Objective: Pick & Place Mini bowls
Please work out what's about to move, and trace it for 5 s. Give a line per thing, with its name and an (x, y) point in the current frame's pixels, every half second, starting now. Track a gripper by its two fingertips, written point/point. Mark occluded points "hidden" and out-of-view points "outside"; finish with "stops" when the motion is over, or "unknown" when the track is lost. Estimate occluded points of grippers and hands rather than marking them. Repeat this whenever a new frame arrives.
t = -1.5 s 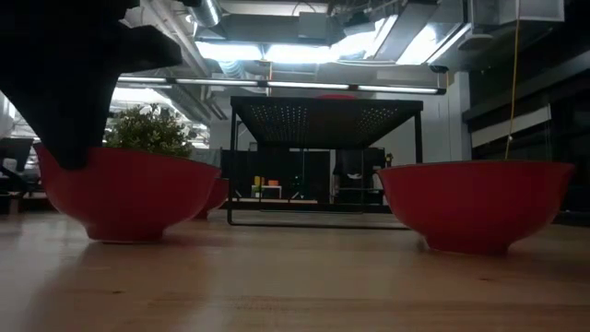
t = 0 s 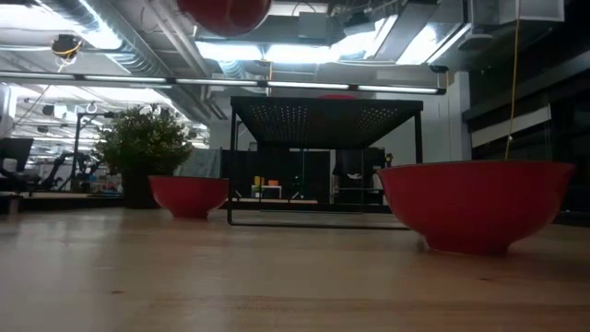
red mini bowl: (224, 6) (263, 6) (294, 38) (318, 65) (316, 75) (313, 81) stops
robot's left gripper: outside outside outside (305, 51)/(305, 51) (301, 63)/(301, 63) (302, 59)/(301, 58) outside outside outside (150, 67)/(141, 68) (151, 139)/(143, 143)

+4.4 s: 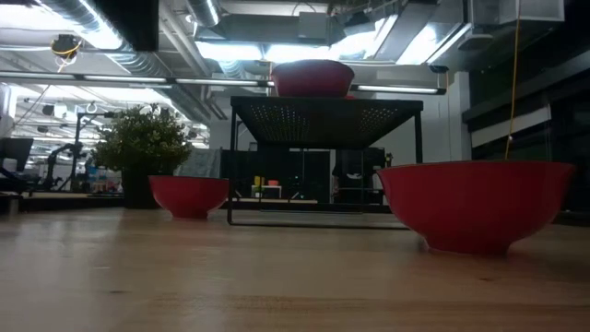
red mini bowl: (189, 196) (189, 196) (189, 196) (189, 196) (189, 196) (177, 191) (182, 151) (180, 101) (206, 43) (227, 14) (261, 6)
robot's left gripper: (152, 54)/(143, 54) (149, 128)/(140, 132) (173, 155)/(166, 160) (178, 179)/(171, 184) (175, 190)/(171, 192) (168, 184)/(167, 184) (173, 143)/(173, 143) (173, 90)/(173, 90) (203, 26)/(203, 26) outside outside

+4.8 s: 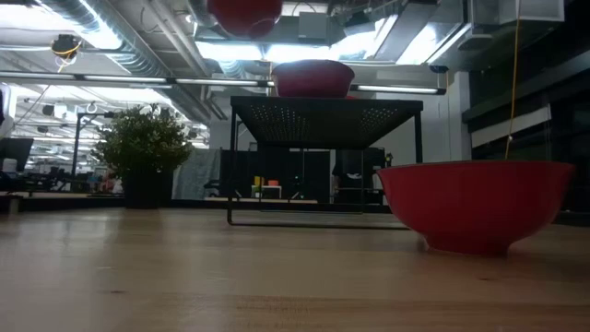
red mini bowl: (244, 7) (293, 3) (306, 37) (309, 60) (310, 66) stops
robot's left gripper: outside outside (304, 22)/(303, 22) (303, 57)/(302, 57) (304, 55)/(302, 54) outside outside outside outside outside (105, 54)/(91, 51)
robot's right gripper: outside outside outside outside outside outside outside outside outside (417, 50)/(415, 75) (415, 80)/(412, 92)

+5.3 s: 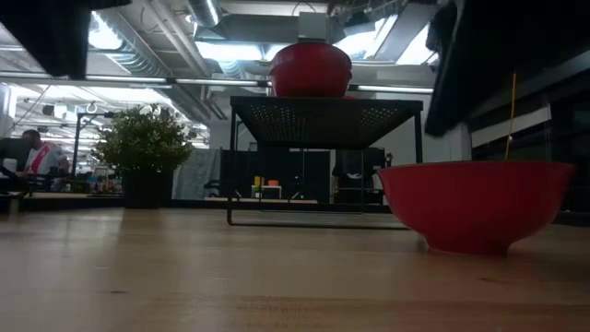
red mini bowl: (475, 206) (475, 206) (473, 202) (471, 185) (465, 137) (441, 59) (419, 2) hidden (324, 5) (317, 22) (315, 44)
robot's left gripper: (79, 82)/(63, 80) (77, 91)/(63, 90) (142, 61)/(135, 56) (150, 52)/(142, 44) (149, 53)/(141, 44) (149, 53)/(141, 44) (149, 53)/(141, 45) (151, 54)/(144, 46) (169, 66)/(165, 60) (187, 75)/(186, 71) (188, 76)/(187, 73)
robot's right gripper: (426, 131)/(422, 135) (460, 192)/(450, 183) (459, 211)/(456, 206) (451, 198)/(450, 197) (443, 132)/(442, 132) (451, 14)/(450, 16) outside outside outside (307, 10)/(307, 11) (309, 34)/(309, 35)

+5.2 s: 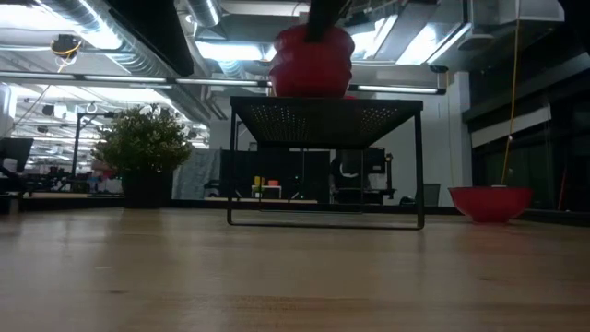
robot's left gripper: (188, 76)/(187, 73) (190, 78)/(189, 74) (189, 78)/(189, 74) (188, 78)/(187, 74) (186, 78)/(185, 74) (188, 77)/(187, 72) (188, 77)/(188, 72) (159, 90)/(155, 86) (158, 90)/(155, 86) (158, 90)/(154, 86) (153, 91)/(148, 86)
robot's right gripper: (308, 42)/(308, 42) (304, 45)/(305, 46) (303, 43)/(304, 45) (302, 20)/(304, 27) outside outside outside (509, 36)/(515, 39) (541, 72)/(549, 71) (518, 93)/(530, 95) (499, 137)/(509, 137)

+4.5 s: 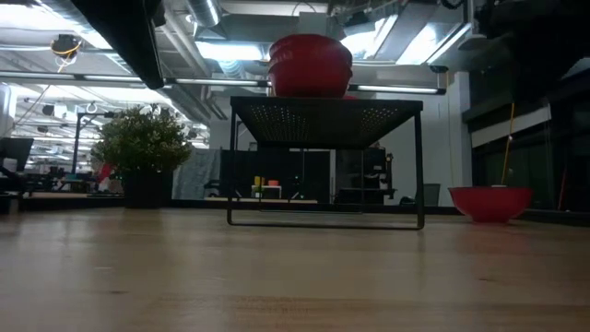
red mini bowl: (490, 204) (490, 204) (490, 204) (490, 204) (490, 204) (490, 204) (498, 202) (502, 195) (476, 145) (449, 96) (422, 47)
robot's right gripper: (518, 93)/(530, 95) (499, 137)/(509, 137) (494, 164)/(503, 162) (484, 171)/(494, 168) (479, 182)/(488, 179) (482, 192)/(489, 188) (485, 190)/(487, 189) (488, 176)/(488, 176) (466, 123)/(466, 123) (440, 76)/(441, 76) (415, 24)/(415, 24)

